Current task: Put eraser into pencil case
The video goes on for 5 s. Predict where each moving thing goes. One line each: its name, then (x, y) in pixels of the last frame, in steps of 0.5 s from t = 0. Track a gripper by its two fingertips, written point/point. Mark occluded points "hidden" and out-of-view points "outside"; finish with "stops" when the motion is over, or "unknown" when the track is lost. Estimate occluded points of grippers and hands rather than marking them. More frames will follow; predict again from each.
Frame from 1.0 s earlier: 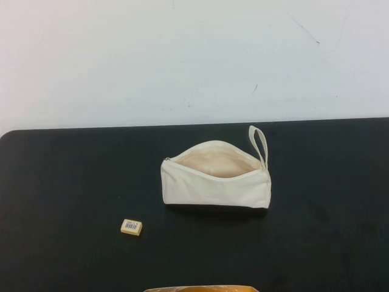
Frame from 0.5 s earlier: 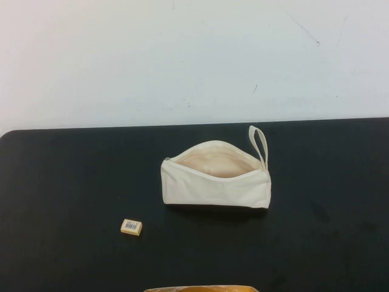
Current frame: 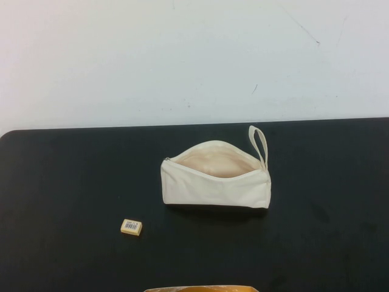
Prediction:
small yellow eraser with barcode: (131, 228) (131, 228) (131, 228) (131, 228) (131, 228) (131, 228) (131, 228) (131, 228) (129, 219) (128, 210) hidden
robot's left gripper: outside outside outside outside (40, 202)/(40, 202) (93, 193)/(104, 198) (113, 213)/(135, 224) (123, 220)/(143, 231) (124, 227)/(137, 233) (156, 152)/(171, 159) (213, 140)/(227, 147)

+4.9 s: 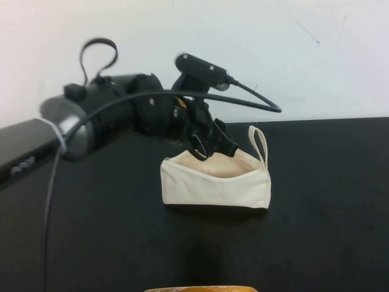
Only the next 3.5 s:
robot's left gripper: (212, 136)/(226, 143) (206, 139)/(228, 150) (144, 108)/(144, 108) (95, 191)/(95, 192) (24, 190)/(24, 190) outside outside outside

